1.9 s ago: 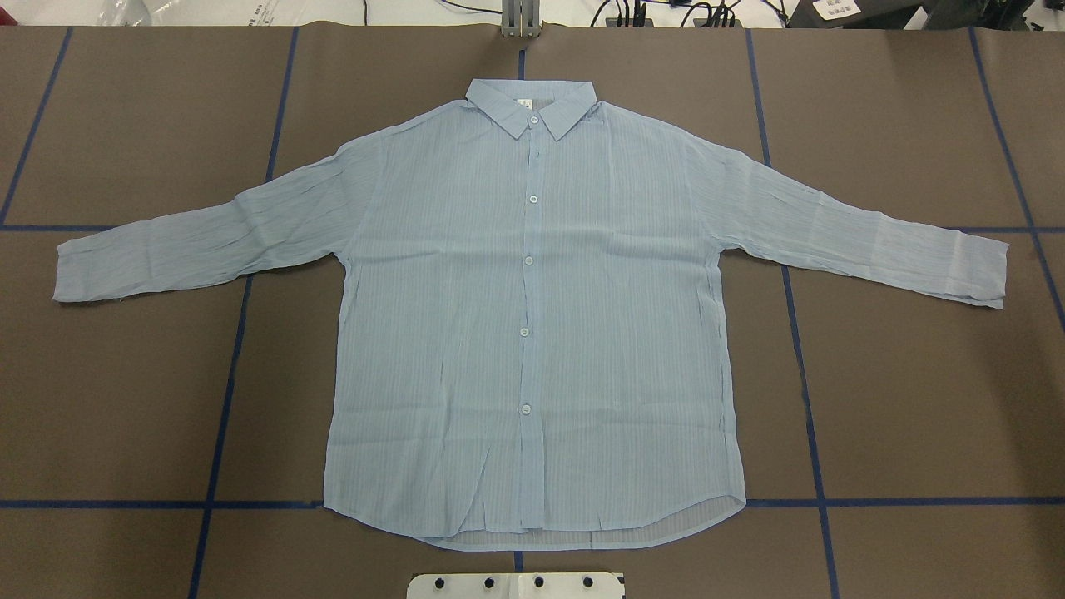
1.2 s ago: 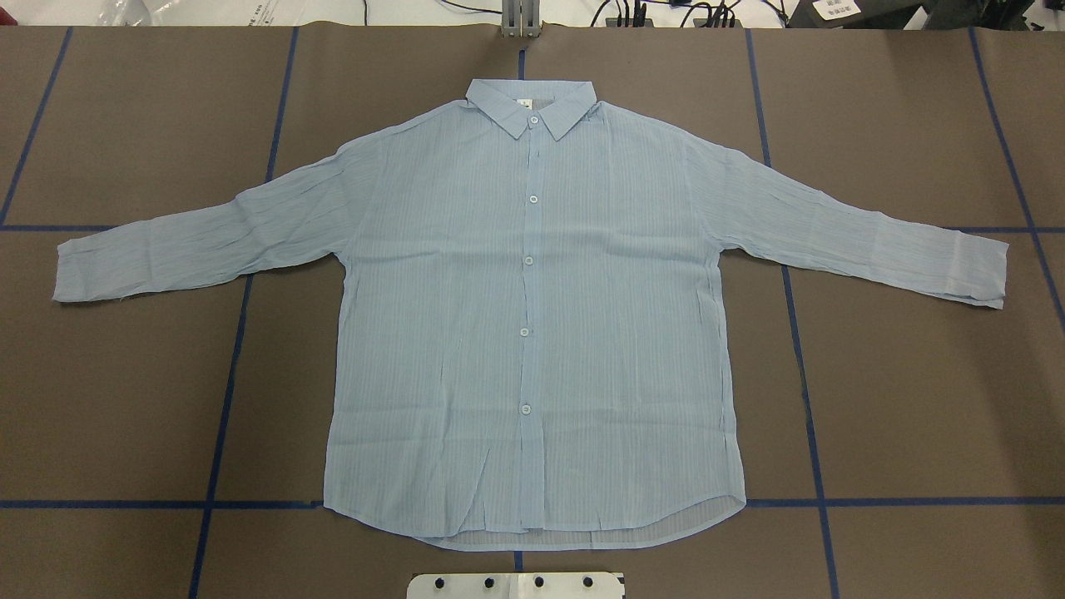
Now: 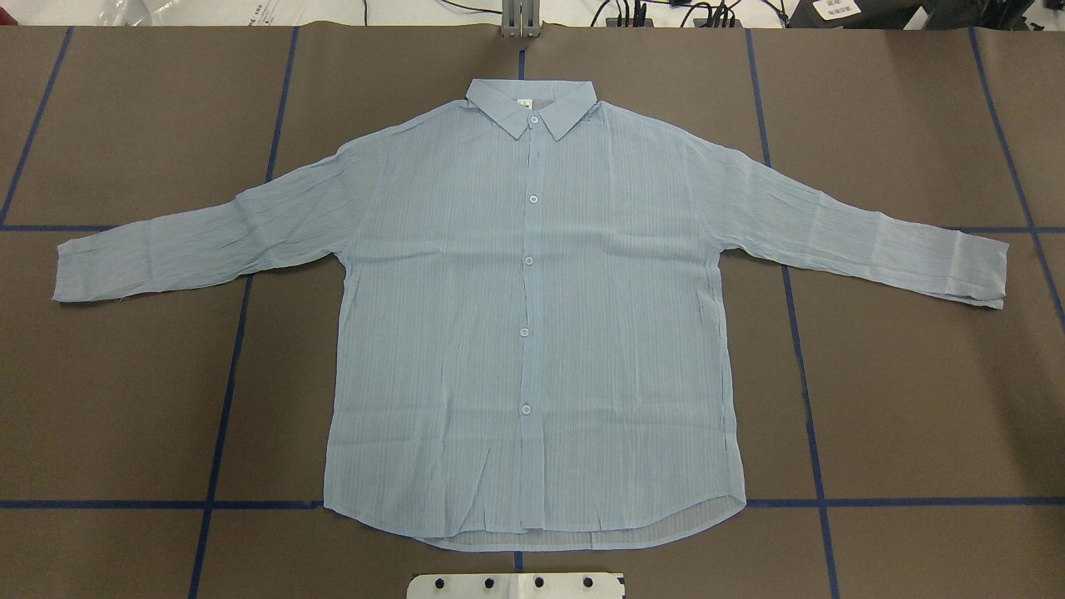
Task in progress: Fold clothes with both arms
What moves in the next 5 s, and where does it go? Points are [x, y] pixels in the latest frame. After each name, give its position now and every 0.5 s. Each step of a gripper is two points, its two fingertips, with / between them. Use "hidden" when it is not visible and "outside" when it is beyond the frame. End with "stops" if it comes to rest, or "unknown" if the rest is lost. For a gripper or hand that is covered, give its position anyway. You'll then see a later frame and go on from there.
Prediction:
light blue button-up shirt: [532, 310] [532, 310] [532, 310] [532, 310] [532, 310] [532, 310] [530, 310] [520, 310] [505, 312] stops
robot's right gripper: outside [1015, 196]/outside [984, 217]/[1032, 211] [977, 244]/[1020, 237] [975, 251]/[1014, 244] [980, 245]/[989, 243] [958, 215]/[958, 215] [849, 155]/[850, 155] [647, 137]/[648, 137] [500, 146]/[501, 146] [428, 171]/[444, 173]

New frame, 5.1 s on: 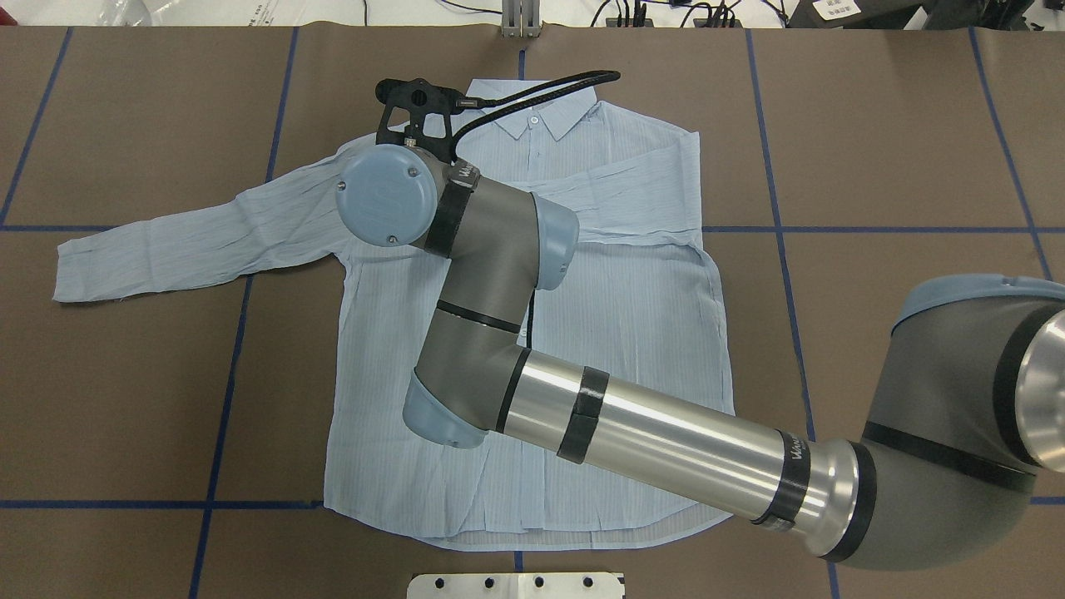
robot's left gripper: outside outside outside outside outside/[20, 256] [33, 275]/[64, 280] [53, 287]/[84, 293] [58, 292]/[88, 297] [65, 296]/[93, 301] [79, 298]/[80, 298] [93, 282]/[93, 282]
robot's right gripper: [414, 172]/[445, 176] [404, 147]/[469, 158] [537, 106]/[604, 111] [754, 102]/[820, 93] [917, 109]/[980, 94] [941, 119]/[1004, 104] [946, 125]/[1010, 110] [951, 130]/[1015, 115] [955, 135]/[1019, 120] stops

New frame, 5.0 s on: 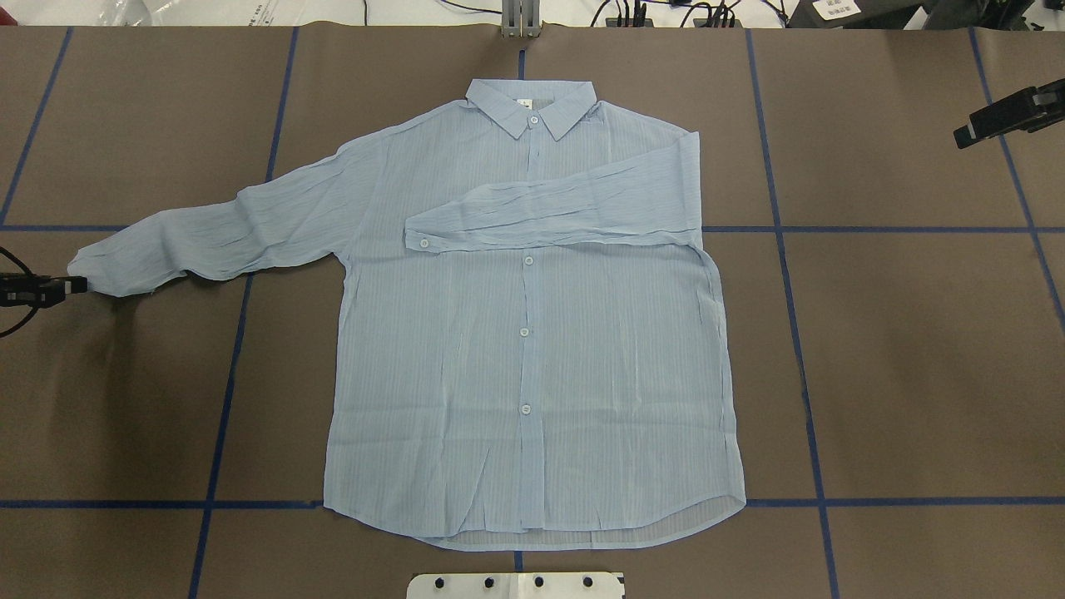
light blue button-up shirt: [501, 314] [508, 315] [520, 317] [529, 321] stops
robot's left gripper: [92, 283]/[92, 284] [168, 210]/[168, 210] [353, 140]/[354, 140] [508, 131]/[508, 131] [577, 195]/[577, 195] [599, 243]/[633, 241] [581, 250]/[645, 254] [473, 265]/[534, 282] [336, 314]/[396, 328] [305, 403]/[366, 408] [317, 457]/[362, 459]
robot's right gripper: [959, 140]/[1023, 125] [958, 140]/[1023, 125] [958, 140]/[1023, 125] [959, 140]/[1023, 125] [959, 140]/[1023, 126] [957, 139]/[1022, 126] [899, 142]/[963, 139] [787, 235]/[854, 241] [737, 359]/[805, 366] [729, 392]/[797, 398] [730, 392]/[798, 399]

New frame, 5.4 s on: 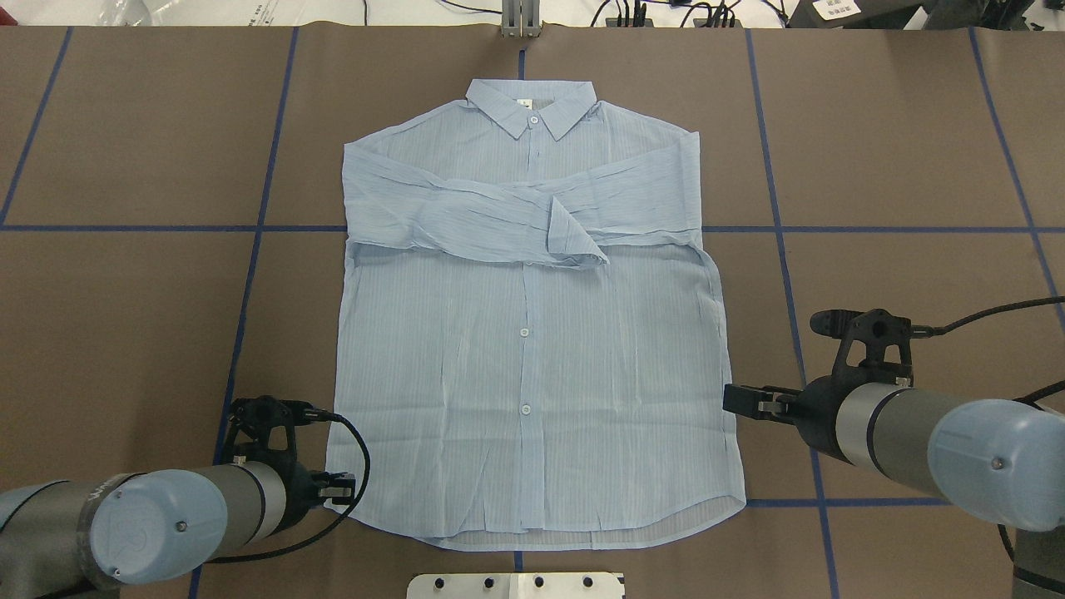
robot's left gripper: [320, 477]/[348, 479] [316, 491]/[347, 494] [319, 497]/[349, 500] [336, 502]/[356, 504] [348, 498]/[348, 498] [353, 492]/[353, 492] [356, 479]/[356, 479] [355, 471]/[355, 471] stops
robot's right gripper: [730, 393]/[798, 399] [730, 394]/[798, 400] [730, 394]/[798, 400] [730, 393]/[798, 400] [730, 394]/[798, 400] [740, 414]/[806, 420] [743, 452]/[799, 461] [746, 474]/[785, 479] [734, 485]/[764, 489] [728, 487]/[753, 490] [731, 492]/[751, 494]

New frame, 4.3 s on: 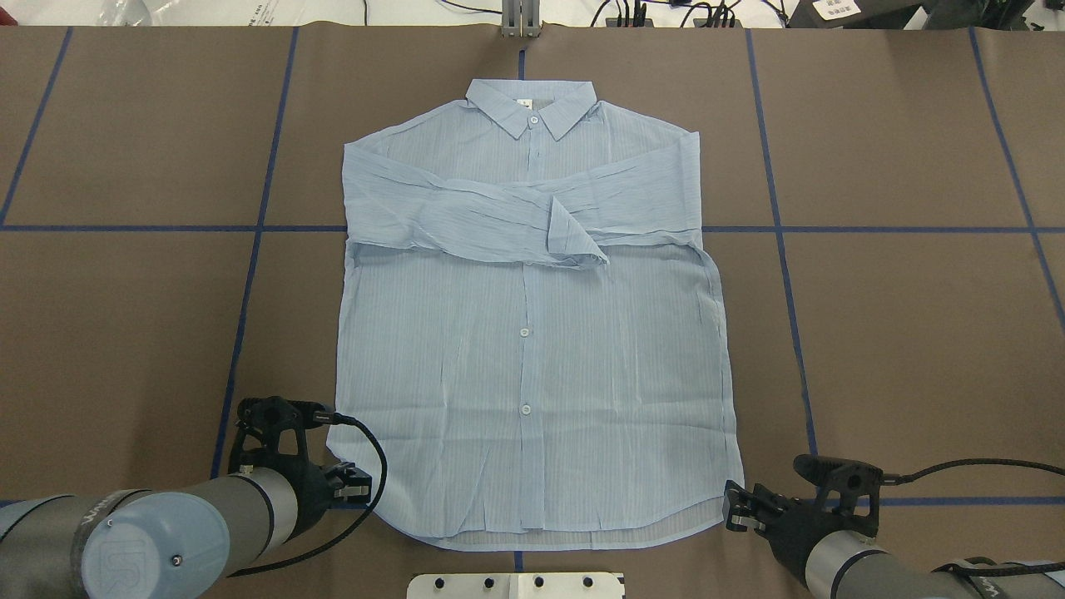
light blue button-up shirt: [531, 323] [531, 323] [531, 323] [531, 323] [530, 342] [529, 392] [530, 381] [529, 302] [529, 280] stops
robot's left gripper: [353, 469]/[353, 469] [351, 468]/[351, 468] [351, 468]/[351, 468] [351, 468]/[351, 468] [345, 469]/[345, 469] [285, 515]/[285, 515] [305, 417]/[305, 417] [320, 250]/[320, 250] [343, 176]/[343, 176] stops
robot's right gripper: [728, 486]/[755, 490] [731, 490]/[750, 492] [732, 493]/[750, 495] [741, 496]/[741, 496] [742, 502]/[742, 502] [783, 545]/[783, 545] [778, 473]/[778, 473] [741, 313]/[741, 313] [719, 205]/[719, 205] [703, 183]/[703, 183] [707, 182]/[707, 182]

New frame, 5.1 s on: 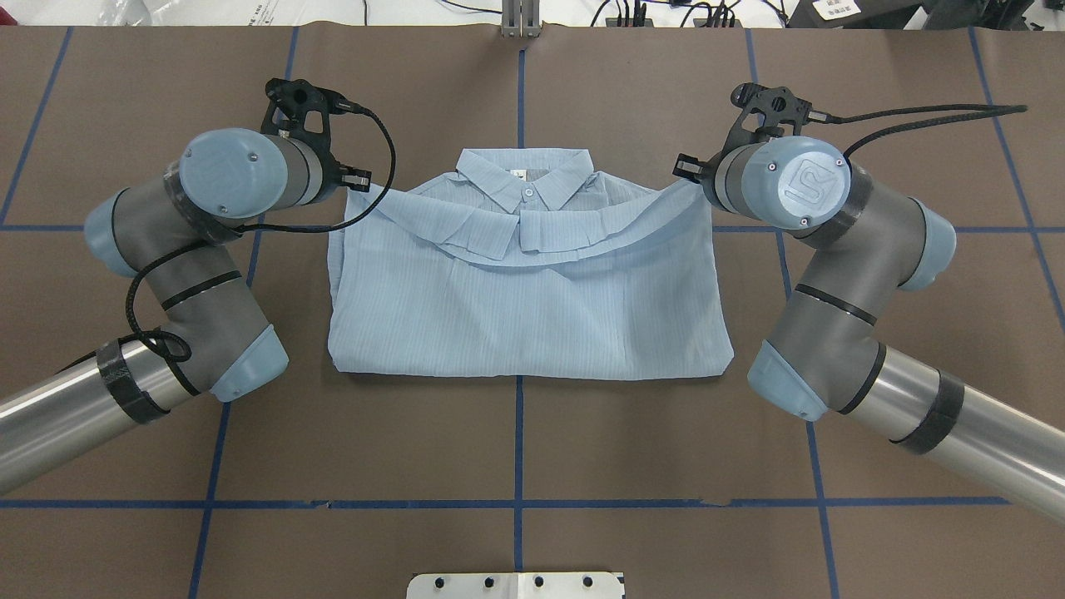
light blue button-up shirt: [527, 276] [527, 276] [527, 276] [527, 276] [527, 276] [512, 273] [459, 262] [390, 216] [383, 195] stops
robot's left gripper: [343, 171]/[349, 173] [314, 181]/[363, 196] [314, 279]/[371, 290] [327, 339]/[382, 345] [345, 357]/[382, 361] [357, 353]/[358, 353] [272, 237]/[273, 238] [282, 72]/[283, 73] [295, 30]/[309, 35] [243, 47]/[298, 68] [155, 53]/[210, 82]
robot's right gripper: [705, 178]/[705, 178] [684, 167]/[712, 175] [669, 163]/[731, 179] [669, 162]/[731, 178] [668, 161]/[729, 178] [666, 164]/[727, 180] [656, 170]/[717, 186] [634, 181]/[697, 197] [606, 192]/[669, 209] [497, 170]/[561, 192] [419, 161]/[481, 176]

